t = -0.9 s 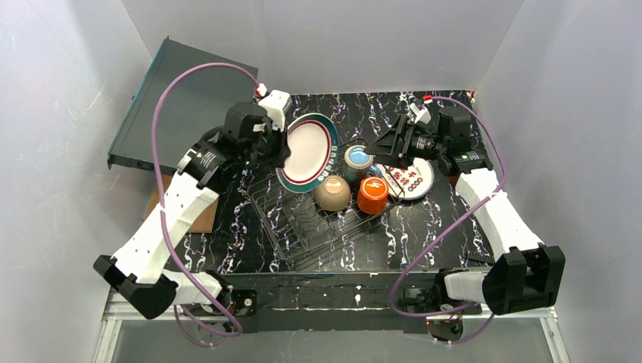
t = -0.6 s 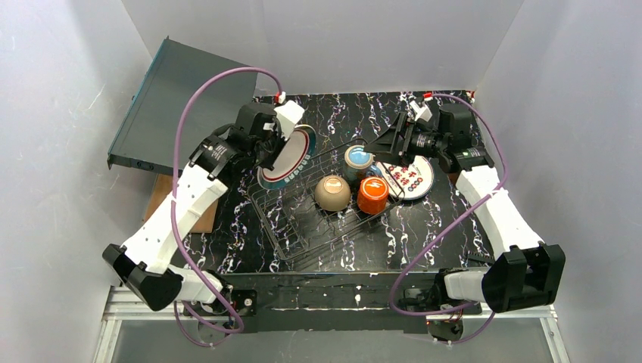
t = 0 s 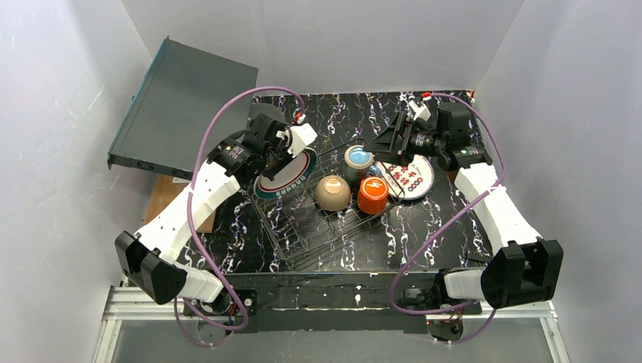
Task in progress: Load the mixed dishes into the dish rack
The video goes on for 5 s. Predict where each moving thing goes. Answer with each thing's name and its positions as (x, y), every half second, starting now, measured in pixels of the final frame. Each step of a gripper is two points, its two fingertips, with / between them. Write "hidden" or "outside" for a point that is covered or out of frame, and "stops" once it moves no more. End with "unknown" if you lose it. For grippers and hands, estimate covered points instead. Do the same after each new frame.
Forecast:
plate with green and red rim: (285, 173) (291, 180) stops
white plate with red characters: (404, 173) (404, 173) (404, 173) (404, 173) (404, 173) (404, 173) (404, 173) (404, 173) (403, 171) (408, 149) (383, 126)
robot's left gripper: (276, 162)/(276, 162) (282, 167)/(282, 168) (277, 165)/(284, 175) (271, 149)/(292, 171) (260, 153)/(288, 174) (262, 174)/(287, 191) (259, 185)/(283, 199) (269, 186)/(291, 198) (276, 186)/(298, 197) (279, 187)/(301, 197) (282, 184)/(305, 190)
robot's right gripper: (364, 147)/(375, 157) (364, 147)/(374, 157) (364, 147)/(374, 157) (364, 147)/(375, 158) (393, 138)/(418, 151) (432, 169)/(448, 189) (427, 180)/(434, 197) (424, 181)/(426, 191) (423, 183)/(423, 184) (433, 153)/(433, 153) (383, 129)/(383, 129)

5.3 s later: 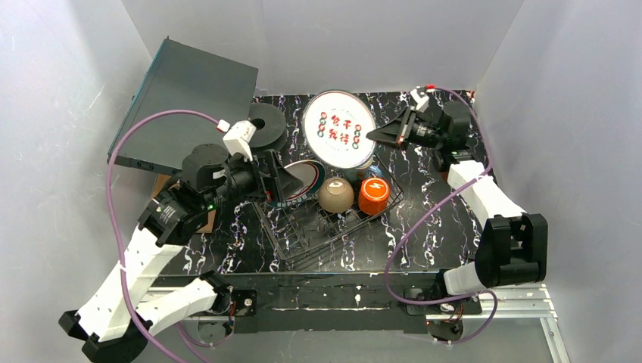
white plate with red characters: (339, 128) (318, 149) (311, 157) (304, 161) (298, 167) (306, 197) (312, 212) (316, 219) stops
robot's left gripper: (277, 179)/(301, 183) (269, 165)/(289, 161) (289, 158)/(294, 156) (291, 164)/(292, 164) (285, 158)/(286, 158) (307, 185)/(307, 186) (314, 196)/(315, 197) (320, 203)/(320, 204) (316, 197)/(324, 214) (295, 161)/(322, 189) (204, 137)/(241, 155)
robot's right gripper: (368, 134)/(368, 135) (345, 150)/(345, 150) (340, 158)/(340, 158) (338, 159)/(341, 165) (361, 145)/(371, 155) (376, 142)/(387, 155) (377, 143)/(388, 156) (377, 143)/(387, 157) (376, 144)/(386, 158) (382, 145)/(398, 157) (436, 148)/(466, 154)

